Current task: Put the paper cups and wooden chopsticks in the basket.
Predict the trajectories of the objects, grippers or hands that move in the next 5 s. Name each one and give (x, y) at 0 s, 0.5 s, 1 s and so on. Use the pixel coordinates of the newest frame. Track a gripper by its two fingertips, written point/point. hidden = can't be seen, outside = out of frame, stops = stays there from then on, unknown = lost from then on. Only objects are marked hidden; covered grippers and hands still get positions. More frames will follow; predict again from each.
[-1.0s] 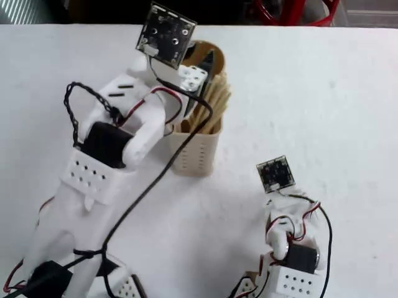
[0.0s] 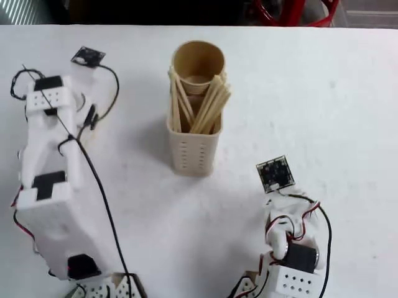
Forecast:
wooden chopstick: (91, 129) (92, 129) (92, 128) (111, 116) (156, 88) (201, 60) (225, 54) (216, 82) (209, 104) stops
left gripper: (92, 129)/(84, 126) (90, 130)/(81, 123) (93, 132)/(86, 126) (110, 124)/(106, 120) (155, 102)/(149, 98) (200, 81)/(192, 75) (208, 69)/(199, 63) (163, 71)/(151, 66) (114, 89)/(101, 87) (65, 162)/(56, 163) (75, 185)/(67, 186)

